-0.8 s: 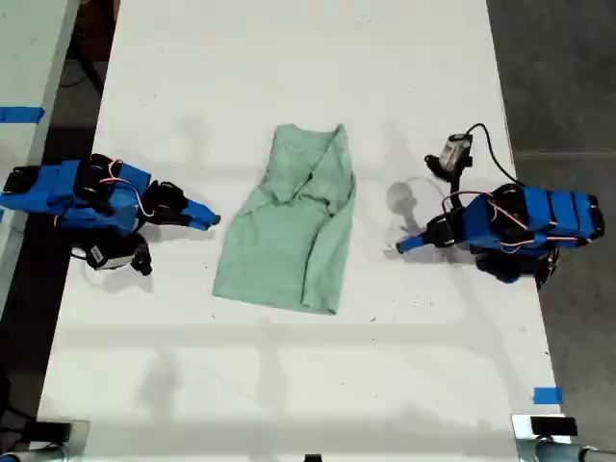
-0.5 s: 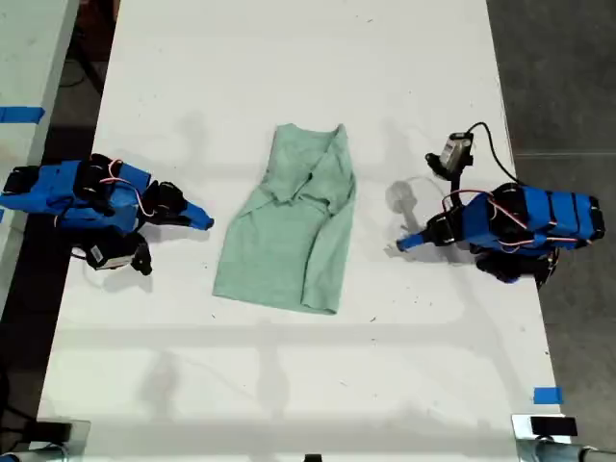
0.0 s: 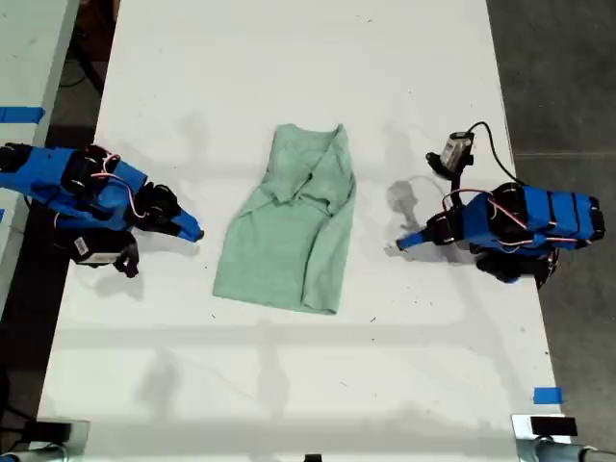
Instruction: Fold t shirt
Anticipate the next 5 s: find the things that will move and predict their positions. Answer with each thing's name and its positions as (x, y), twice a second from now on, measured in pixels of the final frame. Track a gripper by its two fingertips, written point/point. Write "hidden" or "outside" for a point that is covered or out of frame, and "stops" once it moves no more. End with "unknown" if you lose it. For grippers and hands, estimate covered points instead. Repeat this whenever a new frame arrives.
mint green t-shirt: (294, 227) (294, 227) (294, 227) (294, 227) (294, 227) (298, 228) (303, 227) (307, 225) stops
robot's left gripper: (199, 240)/(199, 240) (235, 247)/(244, 248) (221, 251)/(235, 253) (235, 261)/(249, 263) (242, 262)/(243, 262) (256, 258)/(257, 258) (294, 264)/(294, 264) (294, 266)/(294, 266) (285, 264)/(296, 266) (293, 265)/(294, 265) (296, 264)/(311, 269)

